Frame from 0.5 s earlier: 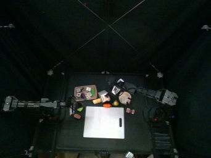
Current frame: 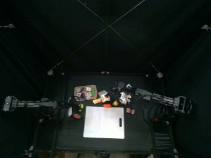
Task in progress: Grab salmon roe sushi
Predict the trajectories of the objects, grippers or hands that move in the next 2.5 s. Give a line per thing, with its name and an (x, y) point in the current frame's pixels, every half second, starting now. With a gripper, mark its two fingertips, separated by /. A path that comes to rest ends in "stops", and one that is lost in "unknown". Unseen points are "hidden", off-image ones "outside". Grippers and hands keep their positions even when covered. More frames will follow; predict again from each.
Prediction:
robot's left gripper: (82, 108)/(82, 109) (80, 110)/(79, 118) (80, 113)/(79, 120) (81, 113)/(80, 121) (80, 115)/(79, 123) (81, 116)/(79, 122)
robot's right gripper: (116, 95)/(119, 90) (120, 96)/(122, 91) (118, 98)/(121, 93) stops

